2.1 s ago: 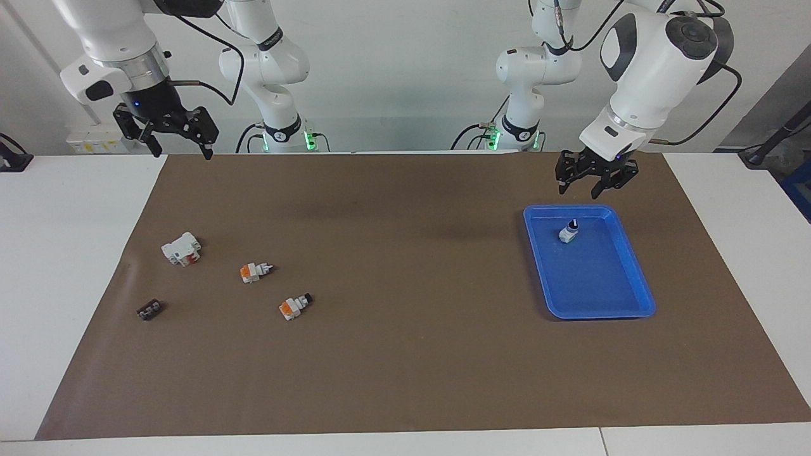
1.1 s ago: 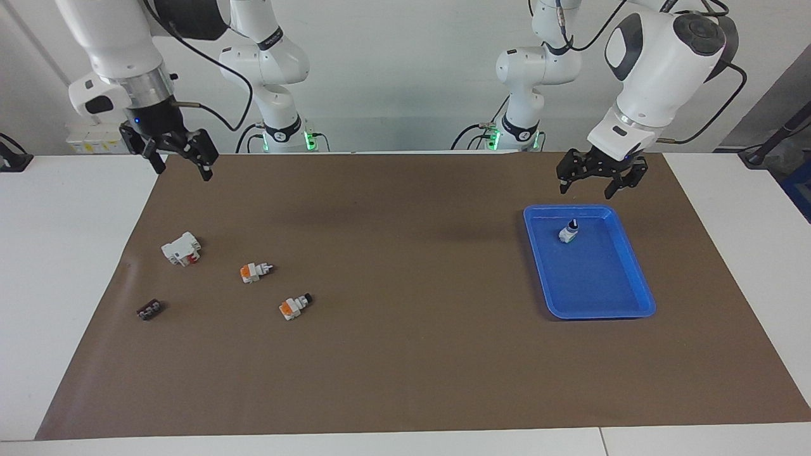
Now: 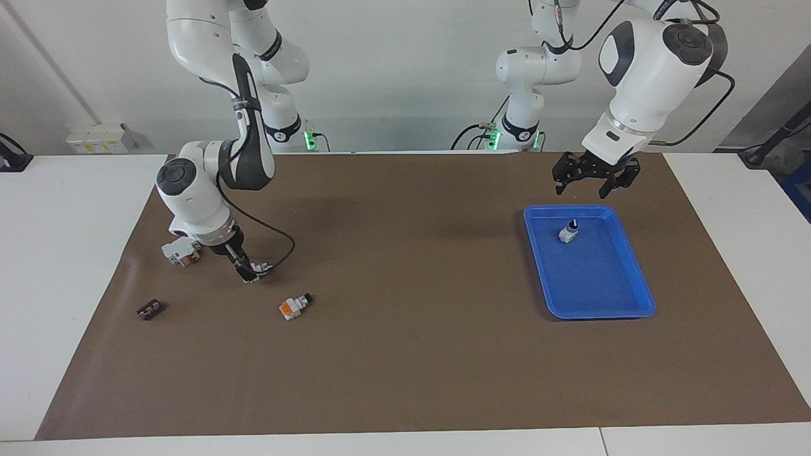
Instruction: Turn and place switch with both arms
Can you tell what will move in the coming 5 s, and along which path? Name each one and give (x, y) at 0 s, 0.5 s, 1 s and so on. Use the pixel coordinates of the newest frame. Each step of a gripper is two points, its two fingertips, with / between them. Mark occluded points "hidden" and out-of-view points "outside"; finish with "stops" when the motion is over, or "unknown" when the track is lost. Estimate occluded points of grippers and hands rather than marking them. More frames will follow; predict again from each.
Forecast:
orange and white rotary switch: (256, 271) (257, 271) (267, 262) (317, 234) (403, 192) (421, 186) (437, 181) stops
robot's left gripper: (560, 192)/(601, 195) (573, 196)/(615, 195) (575, 200)/(615, 197) (551, 198)/(585, 199) (509, 185)/(530, 187) (471, 172)/(486, 173) (460, 166)/(472, 169) (445, 159)/(458, 166) (448, 162)/(460, 171) (450, 165)/(463, 175) (443, 164)/(455, 173)
robot's right gripper: (239, 254)/(253, 279) (247, 259)/(257, 283) (256, 267)/(260, 278) (314, 232)/(316, 244) (405, 189)/(408, 202) (435, 179)/(438, 191) stops

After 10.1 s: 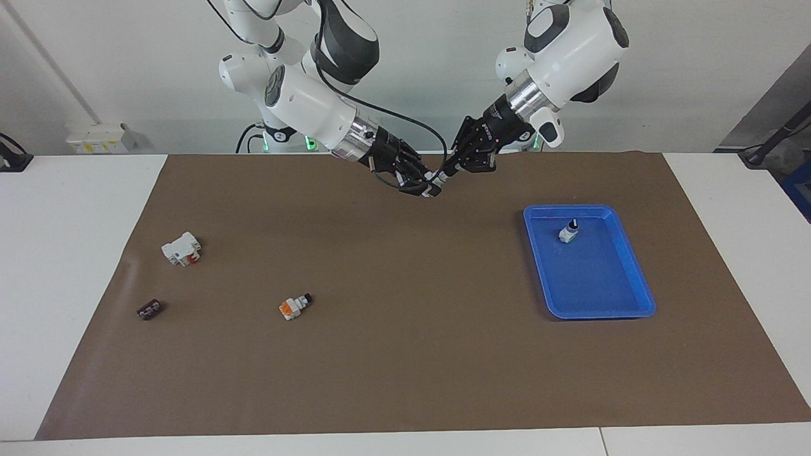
orange and white rotary switch: (436, 184) (436, 185) (441, 190) (484, 206) (533, 204) (557, 202) (560, 203) (555, 212) (551, 225) stops
robot's left gripper: (448, 173)/(446, 169) (448, 174)/(447, 170) (455, 181)/(454, 177) (498, 197)/(497, 194) (544, 196)/(545, 193) (565, 194)/(569, 193) (567, 194)/(572, 194) (561, 206)/(565, 206) (556, 218)/(560, 219) (553, 225)/(557, 225) (556, 225)/(560, 226)
robot's right gripper: (436, 180)/(439, 192) (435, 177)/(439, 192) (416, 170)/(425, 194) (327, 200)/(346, 217) (248, 210)/(284, 219) (182, 175)/(221, 184) (174, 162)/(216, 171) stops

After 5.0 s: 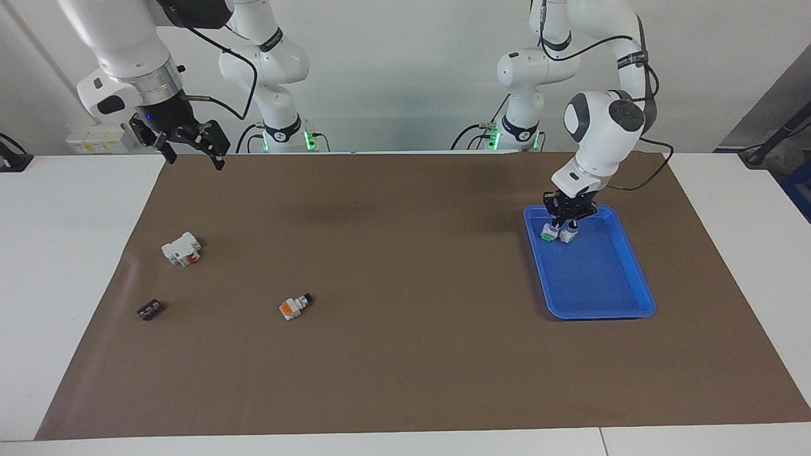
orange and white rotary switch: (551, 231) (559, 231) (569, 231) stops
white switch with black knob: (569, 232) (575, 232) (585, 232) stops
robot's left gripper: (556, 225)/(560, 226) (565, 224)/(569, 226) (576, 224)/(579, 225) (574, 223)/(582, 226) (576, 219)/(592, 226) (556, 220)/(572, 224) (552, 195)/(568, 197) (574, 171)/(592, 171) (574, 181)/(600, 180) (571, 182)/(608, 180) (573, 180)/(616, 178)

